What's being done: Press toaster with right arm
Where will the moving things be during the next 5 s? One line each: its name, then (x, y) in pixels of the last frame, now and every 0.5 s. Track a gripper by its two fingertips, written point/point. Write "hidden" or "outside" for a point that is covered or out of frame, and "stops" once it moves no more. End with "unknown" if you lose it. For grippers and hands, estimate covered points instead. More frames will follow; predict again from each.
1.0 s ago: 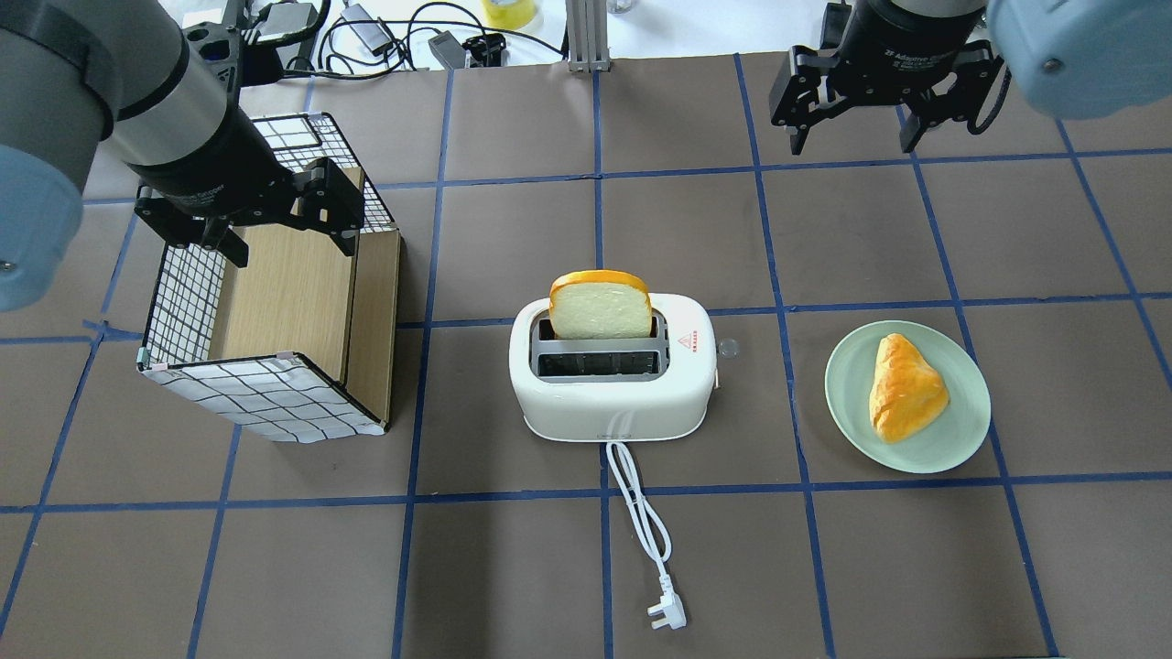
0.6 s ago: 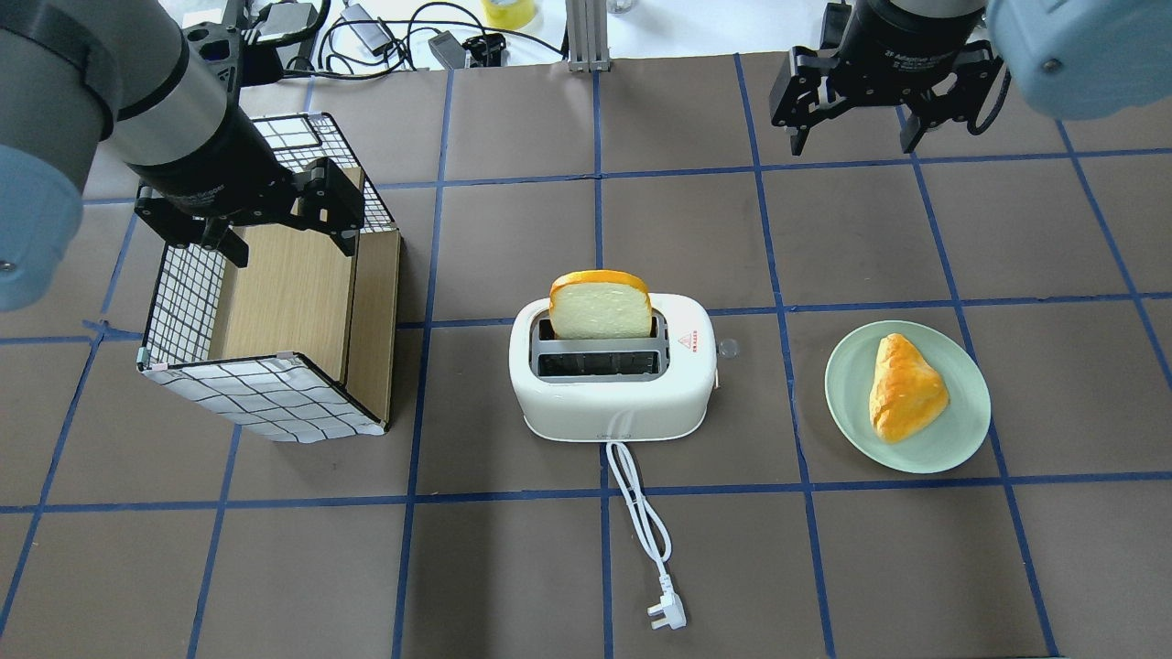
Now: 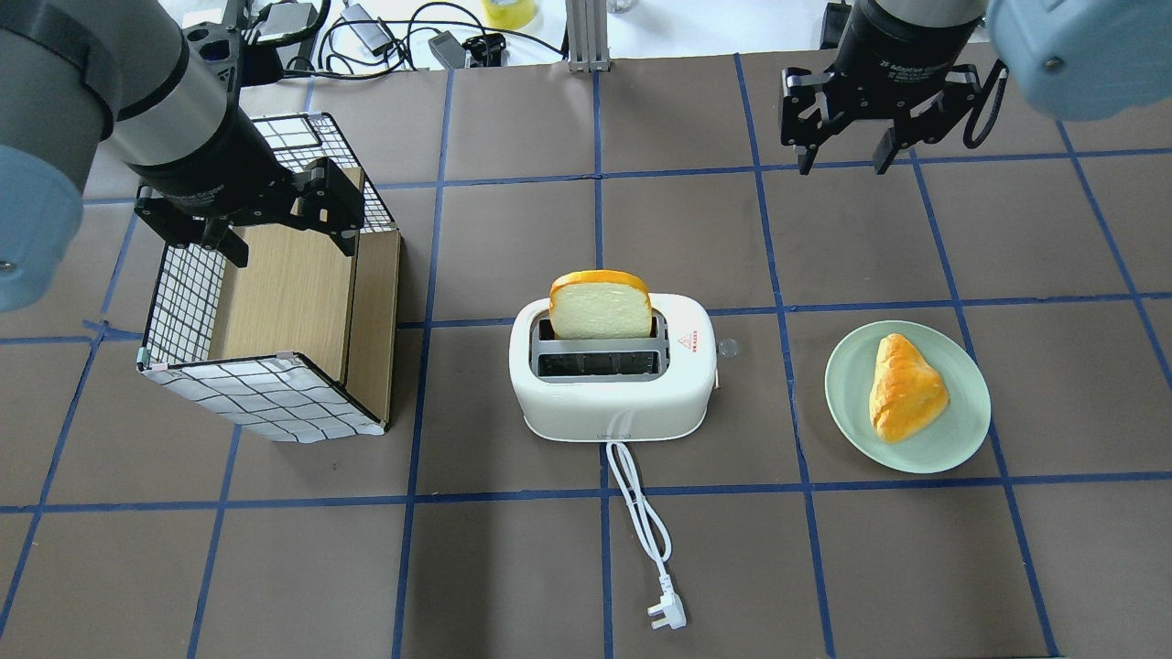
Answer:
slice of bread: (601, 313) (601, 313) (601, 313) (601, 313) (601, 313) (602, 323) (606, 335) (610, 342) (604, 321) (601, 310) (601, 309)
robot's right gripper: (800, 168)/(880, 168) (792, 235)/(797, 236) (756, 300)/(757, 300) (732, 329)/(732, 329) (727, 337)/(728, 337) (727, 348)/(727, 348) (726, 358)/(726, 358) (730, 365)/(730, 365) (740, 353)/(741, 353) (784, 302)/(784, 302) (855, 223)/(855, 223)

